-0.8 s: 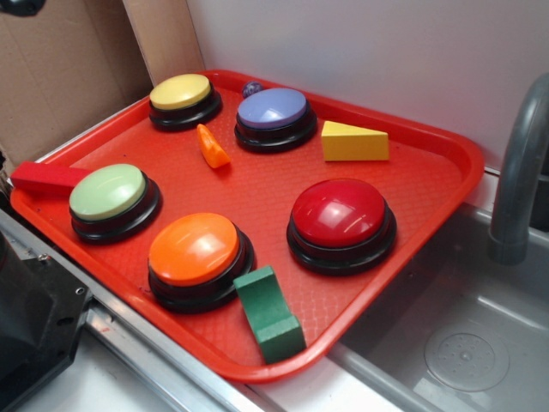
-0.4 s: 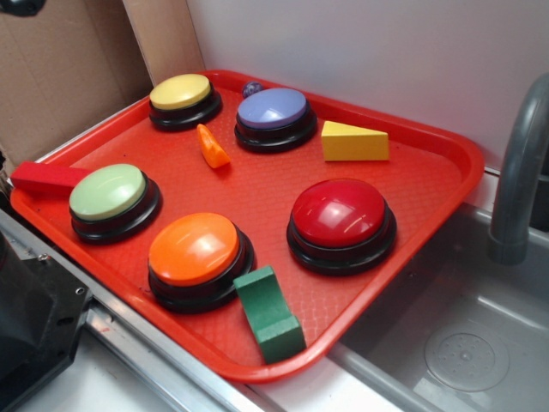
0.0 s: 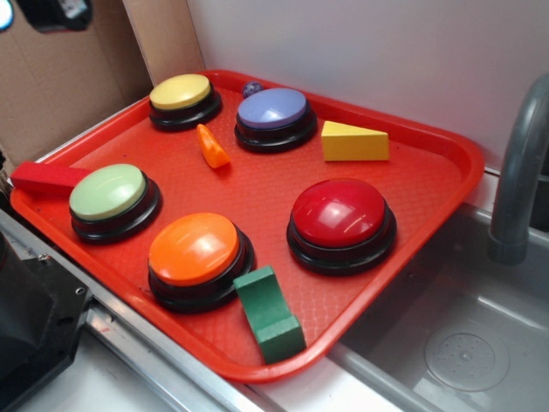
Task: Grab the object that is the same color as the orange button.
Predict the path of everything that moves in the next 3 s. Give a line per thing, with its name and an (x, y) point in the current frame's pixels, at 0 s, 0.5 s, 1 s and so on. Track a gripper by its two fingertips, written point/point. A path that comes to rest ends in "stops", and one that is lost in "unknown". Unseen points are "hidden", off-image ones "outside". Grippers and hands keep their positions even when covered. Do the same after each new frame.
orange toy fruit slice: (212, 148) (212, 148) (212, 148) (212, 148) (212, 148) (196, 116) (179, 84)
blue button with black base: (275, 120) (275, 120) (275, 120) (265, 116) stops
robot's right gripper: (14, 37)/(78, 33) (107, 94)/(177, 73) (168, 134)/(229, 116) (189, 161)/(246, 146) (188, 167)/(235, 155) (190, 166)/(218, 160) (179, 97)/(209, 99)

